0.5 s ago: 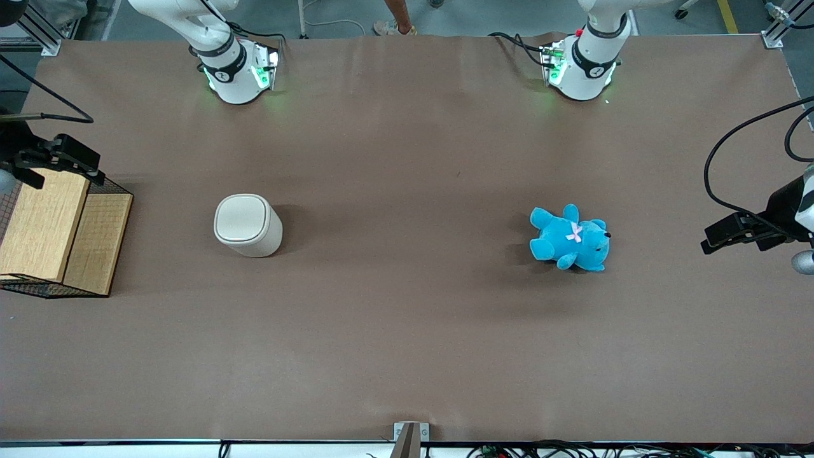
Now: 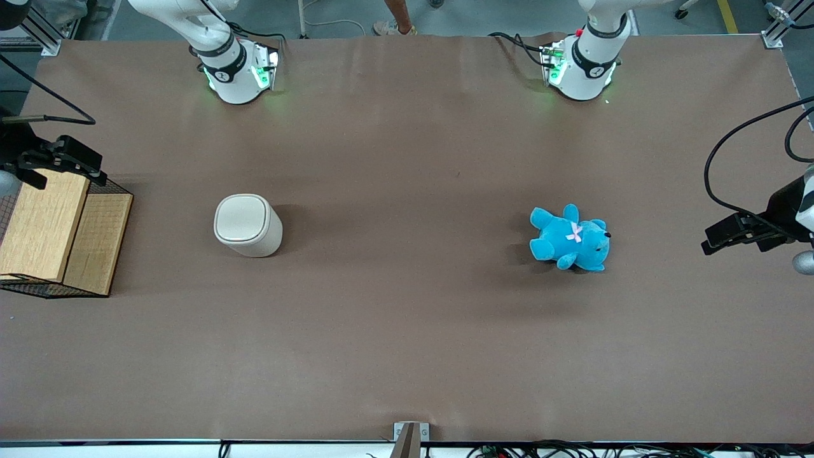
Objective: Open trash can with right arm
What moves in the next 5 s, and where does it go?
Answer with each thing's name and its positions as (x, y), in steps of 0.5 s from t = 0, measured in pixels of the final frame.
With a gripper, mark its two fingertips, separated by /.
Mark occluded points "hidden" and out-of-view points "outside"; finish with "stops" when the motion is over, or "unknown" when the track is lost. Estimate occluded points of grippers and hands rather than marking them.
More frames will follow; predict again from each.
gripper: (49, 185)/(104, 182) (77, 188)/(108, 186) (152, 193)/(152, 193) (209, 200)/(209, 200) (232, 212)/(232, 212) (242, 215)/(242, 215) (224, 206)/(225, 206) (152, 201)/(176, 198) (80, 191)/(131, 187) (56, 176)/(109, 173) (47, 178)/(100, 176)

